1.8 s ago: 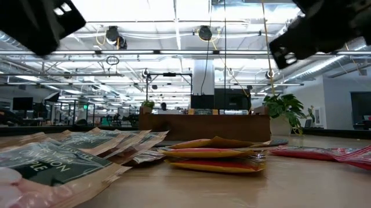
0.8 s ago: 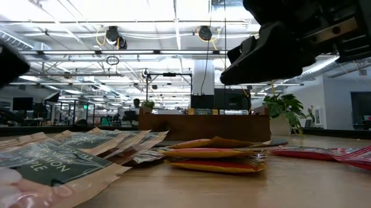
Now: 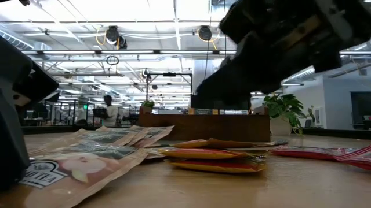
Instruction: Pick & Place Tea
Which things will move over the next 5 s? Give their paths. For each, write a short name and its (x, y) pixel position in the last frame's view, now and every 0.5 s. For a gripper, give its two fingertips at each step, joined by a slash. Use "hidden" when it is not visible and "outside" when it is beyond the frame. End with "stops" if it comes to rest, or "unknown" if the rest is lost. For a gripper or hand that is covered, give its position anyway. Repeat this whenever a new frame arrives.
tan cinnamon apple tea packet: (136, 142) (136, 142) (135, 142) (135, 142) (135, 141) (134, 134) (145, 109) (174, 61) (178, 56) (168, 81) (169, 111)
tan cinnamon apple tea packet: (72, 170) (79, 169) (85, 168) (92, 168) (99, 167) (103, 166) (101, 167) (89, 167) (84, 168) stops
orange mango tea packet: (220, 144) (222, 144) (224, 144) (227, 144) stops
left gripper: (5, 188)/(24, 174) (9, 187)/(36, 174) (14, 185)/(47, 174) (19, 184)/(57, 173) (27, 184)/(64, 173) (31, 184)/(67, 172) (41, 166)/(76, 155) (104, 74)/(119, 63) (111, 59)/(120, 49) (88, 89)/(98, 80) (85, 94)/(96, 86)
right gripper: (196, 97)/(198, 90) (183, 109)/(185, 100) (169, 122)/(172, 111) (160, 133)/(161, 120) (161, 137)/(158, 124) (155, 125)/(155, 121) (161, 93)/(162, 90) (187, 47)/(189, 43) (189, 44)/(191, 41) (177, 72)/(179, 69) (176, 101)/(178, 98)

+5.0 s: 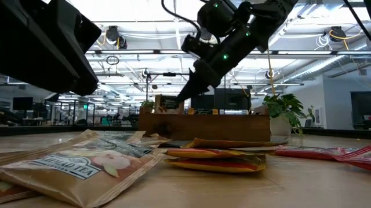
left gripper: (85, 94)/(96, 86) (86, 94)/(97, 85) (87, 93)/(99, 85) (84, 95)/(98, 87) (83, 103)/(101, 96) (143, 88)/(148, 83) (155, 68)/(161, 60) (167, 47)/(174, 37) (186, 28)/(194, 17) (233, 15)/(240, 8) (281, 1)/(287, 0)
right gripper: (176, 101)/(178, 98) (176, 98)/(181, 96) (177, 96)/(184, 95) (177, 95)/(187, 94) outside (306, 27)/(310, 23) (305, 36)/(309, 32) (303, 46)/(307, 42) (301, 53)/(305, 49) (295, 51)/(298, 47) (289, 49)/(291, 44)

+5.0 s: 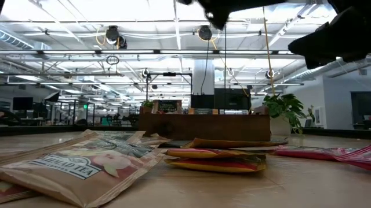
red tea packet: (362, 158) (362, 158) (362, 158) (363, 157) (365, 155) (366, 154) (367, 153) (368, 152) (369, 151) hidden hidden
left gripper: (281, 1)/(287, 0) (310, 49)/(323, 34) (341, 20)/(351, 10) (354, 45)/(361, 36) (363, 87)/(366, 79) (370, 130)/(370, 121) (370, 138)/(370, 129) (370, 146)/(370, 137) (370, 146)/(370, 138) (370, 141)/(370, 132) (370, 152)/(370, 143)
right gripper: (289, 49)/(291, 44) (326, 42)/(324, 35) (363, 57)/(361, 49) (367, 81)/(361, 73) (362, 107)/(353, 99) (356, 133)/(345, 124) (362, 137)/(349, 126) (368, 141)/(354, 129) (370, 142)/(356, 129) (370, 141)/(358, 128) (370, 145)/(364, 132)

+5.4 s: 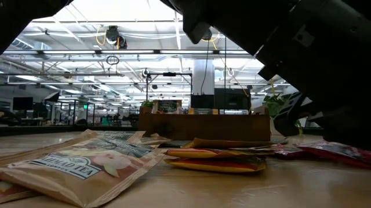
red tea packet: hidden hidden hidden (344, 85) (336, 72) (349, 84) (318, 78) (283, 73) (247, 68) (233, 102) (236, 103)
left gripper: (370, 159)/(370, 150) (370, 147)/(370, 138) (271, 90)/(275, 82) (170, 38)/(179, 31) outside outside (137, 15)/(142, 9) (142, 33)/(144, 26) (146, 51)/(147, 43) (149, 56)/(148, 49) (149, 56)/(148, 49)
right gripper: (370, 146)/(370, 139) (370, 130)/(370, 125) (365, 103)/(363, 98) (341, 70)/(340, 64) (330, 65)/(331, 59) (345, 78)/(345, 72) (315, 71)/(315, 66) (278, 67)/(279, 63) (241, 64)/(243, 60) (227, 98)/(230, 95) (230, 99)/(233, 96)

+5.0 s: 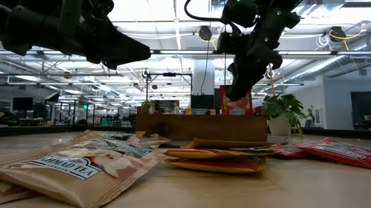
red tea packet: (236, 103) (238, 108) (238, 113) (236, 117) (235, 122) stops
orange mango tea packet: (230, 144) (230, 144) (230, 144) (230, 144) (230, 144) (230, 144) (230, 144) (229, 144) (228, 144) (227, 140) (240, 98)
left gripper: (149, 56)/(148, 49) (149, 56)/(148, 49) (148, 60)/(147, 52) (146, 64)/(145, 56) (143, 69)/(143, 61) (172, 72)/(172, 61) (186, 62)/(187, 47) (182, 54)/(183, 36) (183, 54)/(183, 37) (183, 54)/(183, 37) (193, 40)/(195, 20)
right gripper: (230, 99)/(233, 96) (232, 106)/(235, 103) (243, 97)/(244, 93) (260, 78)/(257, 72) (277, 58)/(270, 50) (294, 81)/(278, 75) (291, 126)/(271, 112) (285, 144)/(265, 124) (286, 153)/(264, 131) (272, 148)/(266, 136) (278, 85)/(276, 75)

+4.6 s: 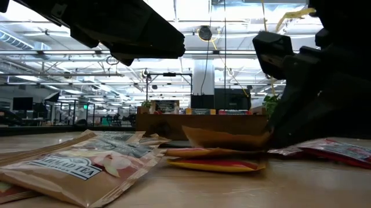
orange mango tea packet: (227, 139) (243, 88) (279, 49) (268, 1) (275, 9) (282, 36) (283, 64) (280, 66) (275, 59) (266, 68) (265, 68)
left gripper: (183, 54)/(183, 37) (195, 36)/(198, 16) (214, 26)/(199, 4) (228, 57)/(224, 2) (280, 44)/(267, 1) (294, 46)/(280, 24) (289, 71)/(278, 66) (286, 77)/(278, 76) (281, 72)/(273, 72) (272, 81)/(265, 80) (271, 81)/(265, 80)
right gripper: (269, 147)/(267, 136) (281, 69)/(279, 60) (328, 24)/(325, 17) outside (341, 5)/(336, 0) (327, 19)/(324, 12) outside outside (304, 40)/(292, 35) (290, 55)/(284, 50) (277, 66)/(284, 62)

